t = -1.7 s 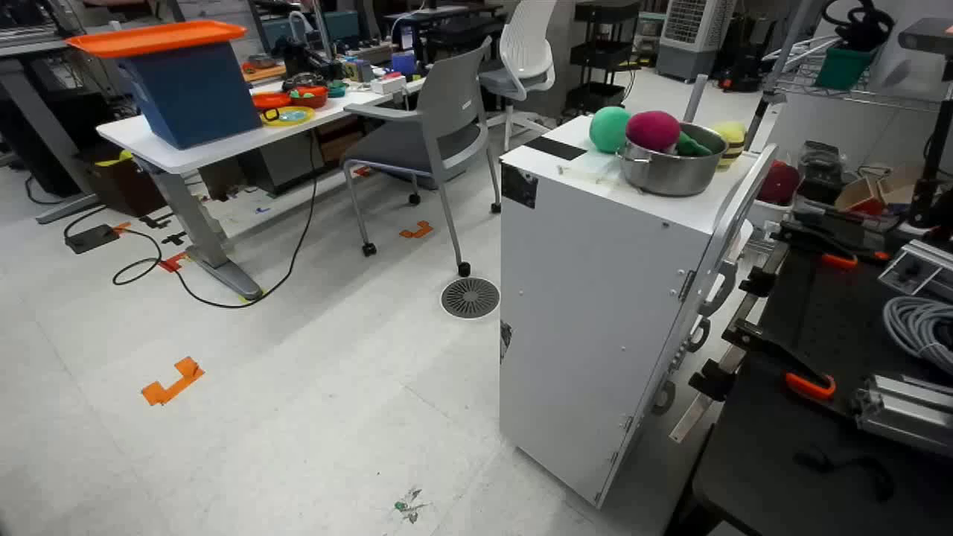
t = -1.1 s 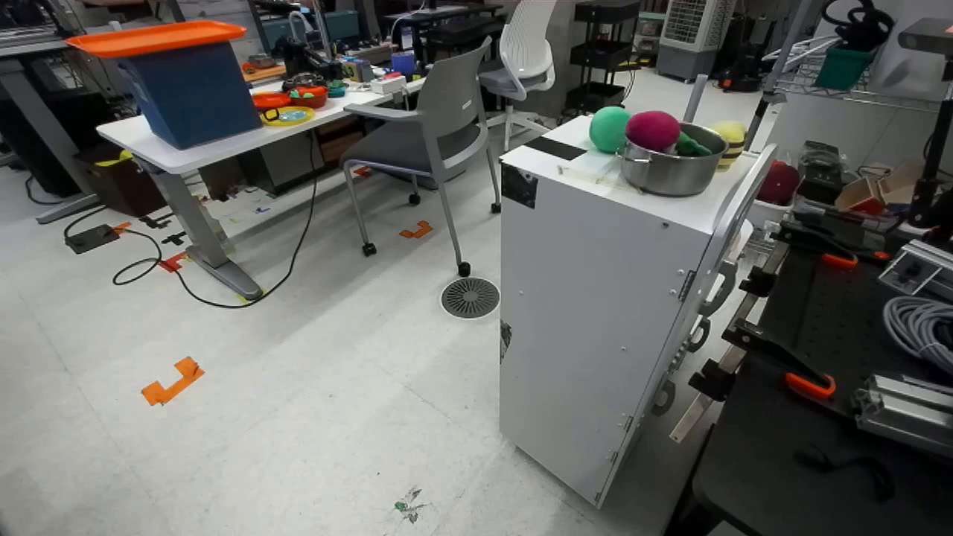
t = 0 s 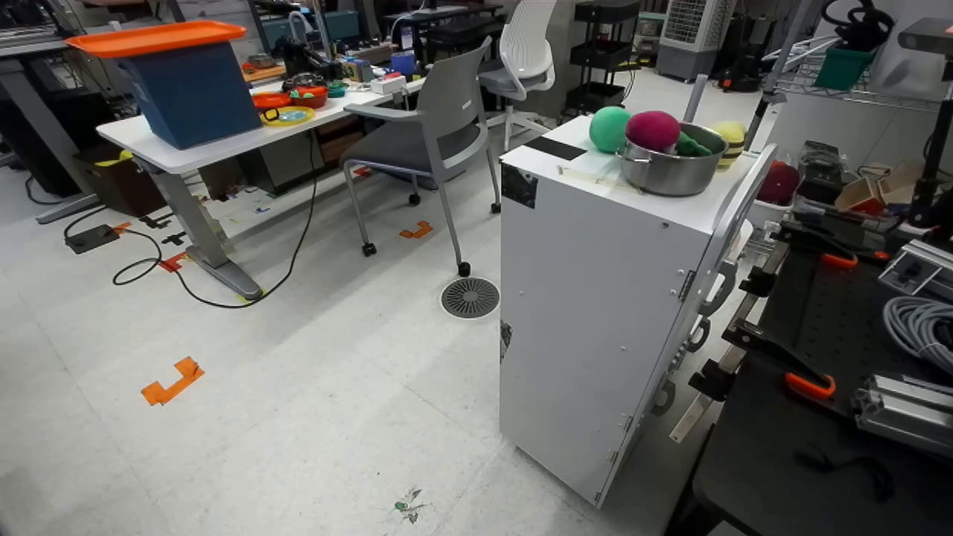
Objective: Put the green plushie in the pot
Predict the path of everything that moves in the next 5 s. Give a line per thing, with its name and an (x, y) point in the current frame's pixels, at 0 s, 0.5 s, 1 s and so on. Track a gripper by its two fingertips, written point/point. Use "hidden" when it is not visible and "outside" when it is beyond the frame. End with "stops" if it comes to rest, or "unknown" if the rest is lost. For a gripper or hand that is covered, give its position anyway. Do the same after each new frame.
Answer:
gripper: outside outside outside outside outside/(719, 9) (757, 6)/(692, 14) (742, 17)/(675, 21) outside outside (706, 6)/(642, 6) (698, 45)/(637, 54)

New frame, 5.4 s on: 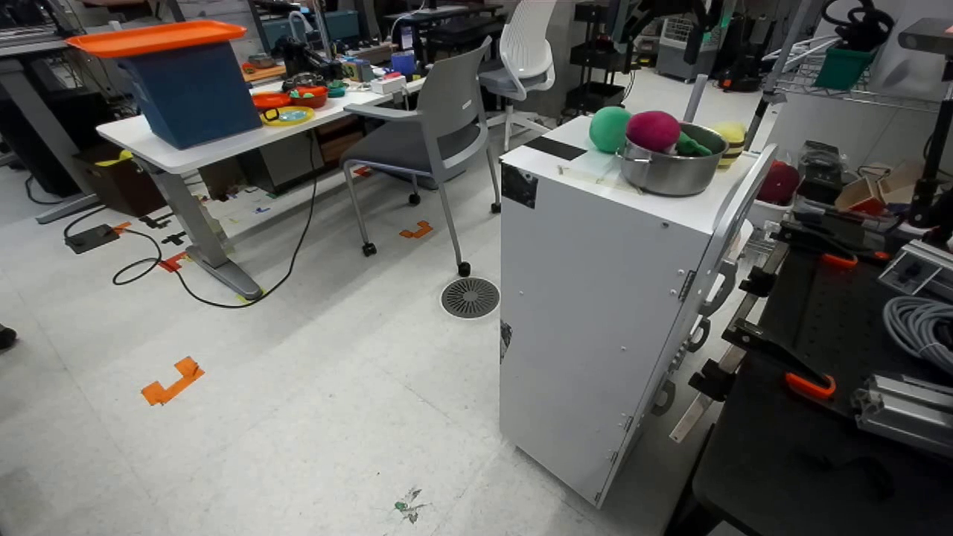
green plushie: (612, 130) (612, 130) (612, 130) (612, 130) (613, 130) (616, 130) (616, 128) (614, 100) (611, 56) (632, 56) (656, 42)
gripper: (686, 62)/(627, 72) (672, 80)/(614, 87) (659, 86)/(602, 91) (649, 100)/(592, 104) (651, 117)/(595, 121) (640, 127)/(605, 129) (623, 126)/(611, 127) (620, 98)/(610, 99) (618, 49)/(607, 49) (638, 54)/(630, 56) (659, 40)/(651, 42)

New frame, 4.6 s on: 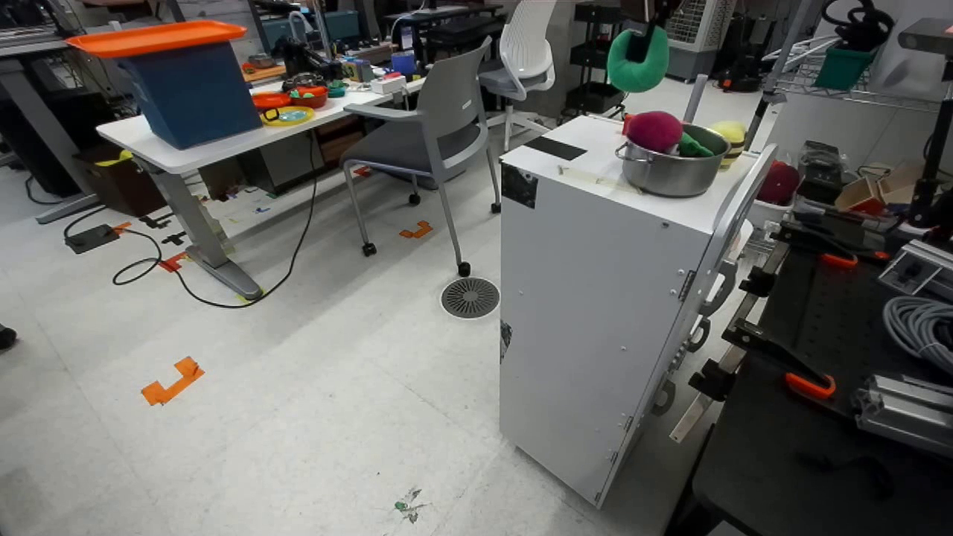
green plushie: (637, 60) (661, 37) (696, 49) (722, 60) (729, 67) (737, 74) (726, 95) (714, 115) (710, 128) stops
gripper: (644, 58)/(636, 60) (666, 34)/(659, 37) (709, 49)/(701, 53) (733, 58)/(725, 61) (746, 66)/(734, 70) (745, 71)/(734, 74) (746, 76)/(728, 82) (757, 62)/(713, 74) (765, 53)/(707, 66) (762, 48)/(703, 62) (755, 11)/(696, 22)

